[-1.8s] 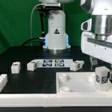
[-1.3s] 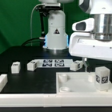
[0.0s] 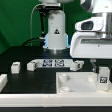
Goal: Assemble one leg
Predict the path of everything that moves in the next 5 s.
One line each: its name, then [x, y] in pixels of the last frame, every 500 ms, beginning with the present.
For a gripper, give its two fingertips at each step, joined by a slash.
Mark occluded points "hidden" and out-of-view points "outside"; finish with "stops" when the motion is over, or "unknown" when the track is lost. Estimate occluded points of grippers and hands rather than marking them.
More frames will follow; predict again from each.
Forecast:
gripper: [99, 73]/[109, 73] [99, 72]/[108, 75] [98, 72]/[104, 75] [93, 71]/[111, 77] [95, 74]/outside [95, 74]/outside [101, 74]/[110, 74] [99, 73]/[110, 75] [96, 73]/[104, 76] [91, 72]/[110, 77] [93, 72]/outside

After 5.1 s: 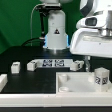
white table leg with tags: [101, 80] [99, 80] [96, 80] [95, 80] [96, 80] [96, 80] [96, 80] [94, 80] [95, 80] [100, 80] [101, 80]
white square tabletop: [83, 84] [80, 84] [77, 84] [77, 84] [77, 84] [77, 84] [77, 84] [75, 83] [76, 83] [82, 84] [83, 84]
gripper: [93, 72]/outside [95, 70]/[110, 72] [103, 70]/[104, 70] [103, 70]/[103, 70] [95, 70]/[111, 71] [82, 70]/[103, 72] [86, 72]/[106, 74] [92, 72]/[101, 73] [92, 72]/[102, 73] [95, 72]/[104, 73] [96, 72]/[101, 73]

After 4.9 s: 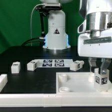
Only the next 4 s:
white table leg with tags: [101, 80] [101, 80] [101, 80] [101, 80] [101, 80] [101, 80] [100, 80] [99, 80] [96, 80]
white square tabletop: [83, 84] [83, 84] [83, 84] [83, 84] [83, 84] [82, 84] [82, 84] [80, 83] [79, 83]
gripper: [96, 72]/[102, 73] [94, 72]/[106, 74] [95, 70]/outside [91, 71]/outside [90, 71]/outside [87, 69]/[110, 71] [83, 72]/[106, 73] [86, 73]/[108, 75] [92, 73]/[102, 74]

